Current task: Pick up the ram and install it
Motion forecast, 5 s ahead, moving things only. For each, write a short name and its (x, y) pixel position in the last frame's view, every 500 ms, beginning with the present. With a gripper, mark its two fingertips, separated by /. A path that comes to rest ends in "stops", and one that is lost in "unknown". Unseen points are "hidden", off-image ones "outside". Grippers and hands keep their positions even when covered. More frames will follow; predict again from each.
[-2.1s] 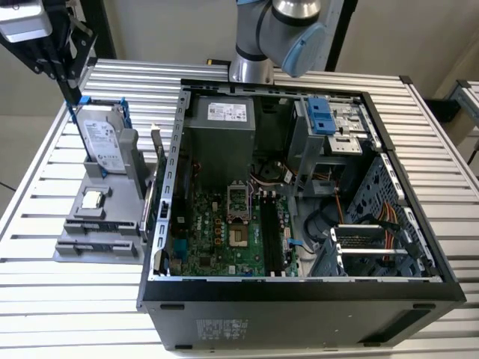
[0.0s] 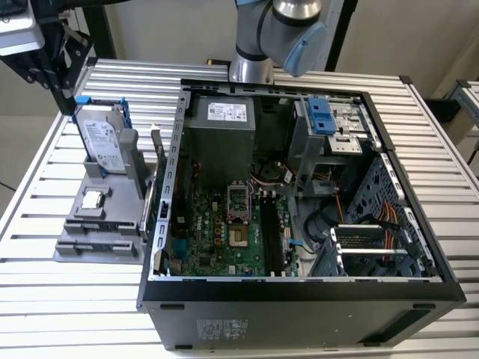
robot gripper: (67, 114)/(70, 112) (66, 117)/(69, 115) (65, 119)/(68, 118) (66, 122)/(69, 121) (66, 126)/(69, 124) (64, 130)/(67, 129) (63, 134)/(66, 133) (61, 138)/(64, 137) (60, 142)/(63, 140) stops

